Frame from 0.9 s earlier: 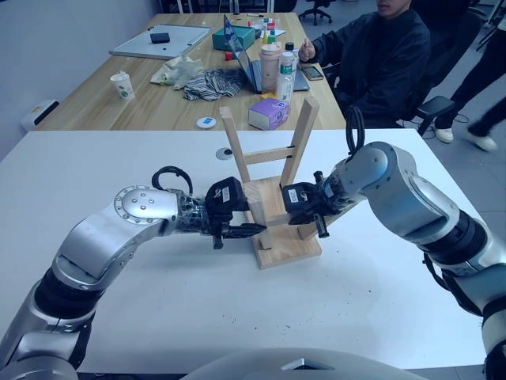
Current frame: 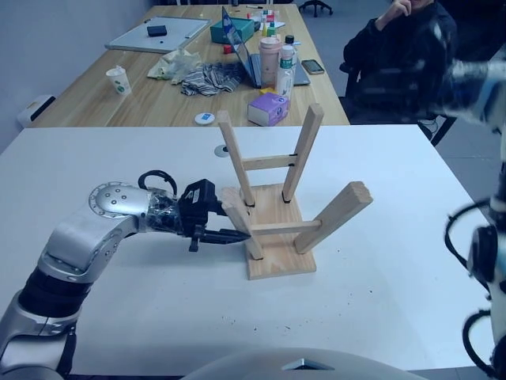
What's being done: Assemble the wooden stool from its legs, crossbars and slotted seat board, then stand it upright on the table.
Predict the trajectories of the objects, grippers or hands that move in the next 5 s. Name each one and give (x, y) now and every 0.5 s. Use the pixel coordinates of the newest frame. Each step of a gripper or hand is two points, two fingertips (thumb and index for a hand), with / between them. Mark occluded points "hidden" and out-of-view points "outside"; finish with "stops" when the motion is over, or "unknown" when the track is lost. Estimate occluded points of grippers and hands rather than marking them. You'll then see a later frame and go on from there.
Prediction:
wooden stool: (281, 203) (280, 203) (278, 202) (277, 202) (278, 204) (278, 206) (279, 205) (273, 198) (264, 201) (264, 201) (262, 197)
left gripper: (251, 236)/(242, 212) (231, 223)/(222, 201) (211, 210)/(202, 190) (199, 204)/(190, 184) (215, 225)/(208, 199) (232, 247)/(226, 214) (244, 243)/(237, 228) (246, 188)/(240, 191) (229, 199)/(224, 200) (221, 240)/(220, 220) (222, 247)/(219, 227)
right gripper: (350, 100)/(353, 81) (333, 148)/(338, 134) (315, 197)/(323, 187) (304, 238)/(314, 229) (320, 246)/(325, 228) (335, 255)/(336, 226) (313, 247)/(319, 234) (311, 203)/(316, 205) (319, 194)/(324, 197) (315, 230)/(319, 211) (306, 234)/(313, 214)
person's hand: (406, 13)/(410, 6) (362, 24)/(363, 19) (318, 36)/(316, 32) (283, 44)/(278, 42) (285, 44)/(279, 42) (286, 44)/(280, 41) (286, 43)/(281, 40) (285, 41)/(279, 39) (285, 41)/(279, 38) (286, 43)/(280, 40) (291, 44)/(285, 43)

